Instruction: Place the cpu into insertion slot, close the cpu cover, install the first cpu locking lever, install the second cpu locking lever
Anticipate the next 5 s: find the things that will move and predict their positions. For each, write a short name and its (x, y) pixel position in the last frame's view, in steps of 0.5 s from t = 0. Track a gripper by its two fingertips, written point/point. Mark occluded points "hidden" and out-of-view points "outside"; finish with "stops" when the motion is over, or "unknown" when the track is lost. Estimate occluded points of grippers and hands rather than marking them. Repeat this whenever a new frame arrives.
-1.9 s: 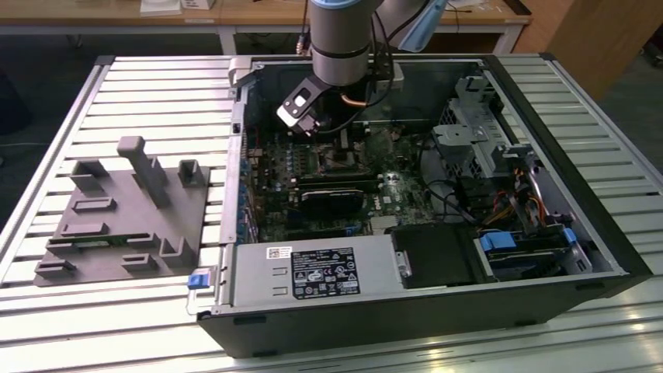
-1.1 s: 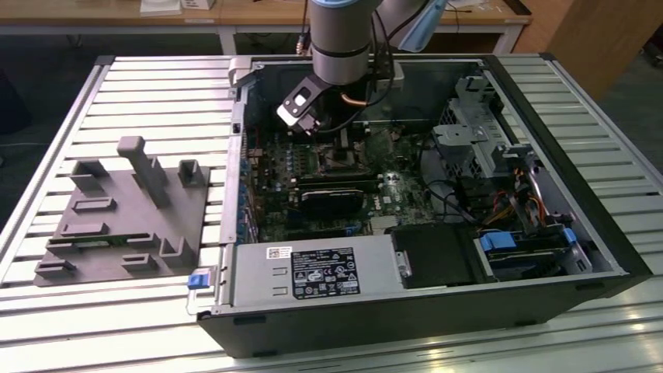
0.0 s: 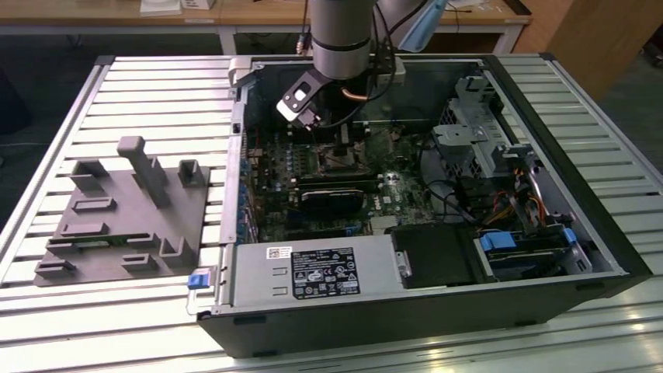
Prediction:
gripper: (341, 158)/(341, 158) (341, 159)/(341, 157) (342, 164)/(340, 153) (343, 167)/(340, 148) (343, 169)/(340, 146) (343, 171)/(339, 148) stops

